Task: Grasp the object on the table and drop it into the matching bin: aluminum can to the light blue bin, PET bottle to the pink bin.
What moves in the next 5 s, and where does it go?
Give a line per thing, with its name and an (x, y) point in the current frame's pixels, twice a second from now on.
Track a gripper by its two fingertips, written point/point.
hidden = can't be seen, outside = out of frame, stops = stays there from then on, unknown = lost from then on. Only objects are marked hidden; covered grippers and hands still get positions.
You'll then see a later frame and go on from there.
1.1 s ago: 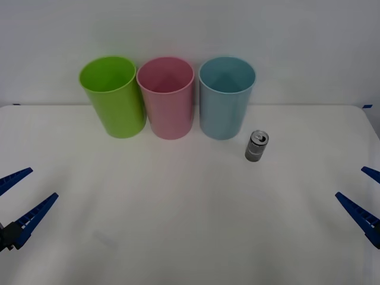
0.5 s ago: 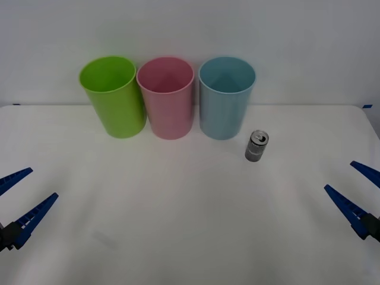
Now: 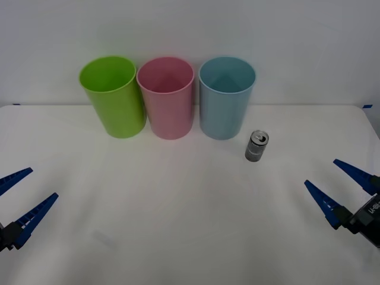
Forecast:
aluminum can: (256, 146) (256, 146) (256, 146) (256, 146) (256, 146) (256, 146) (256, 146) (256, 146) (252, 147) (256, 145) (262, 132)
robot's right gripper: (309, 181)/(335, 162) (289, 183)/(316, 165) (270, 179)/(297, 164) (256, 169)/(284, 156) (246, 161)/(273, 150) (237, 153)/(265, 142) (234, 147)/(261, 137) (234, 146)/(261, 136) (243, 142)/(251, 139) (247, 139)/(249, 138) (256, 135)/(258, 134)

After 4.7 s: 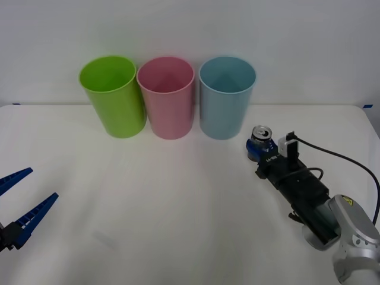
aluminum can: (259, 144) (265, 122) (271, 100) (267, 72) (246, 49) (234, 43) (231, 43) hidden hidden hidden hidden
robot's right gripper: (251, 137)/(253, 136) (259, 126)/(261, 125) (261, 98)/(263, 97) (256, 62)/(258, 61) (237, 41)/(240, 40) (225, 36)/(227, 36) (219, 38)/(231, 35) (213, 46)/(245, 36) (227, 67)/(257, 53) (254, 103)/(283, 86) (284, 144)/(314, 121)

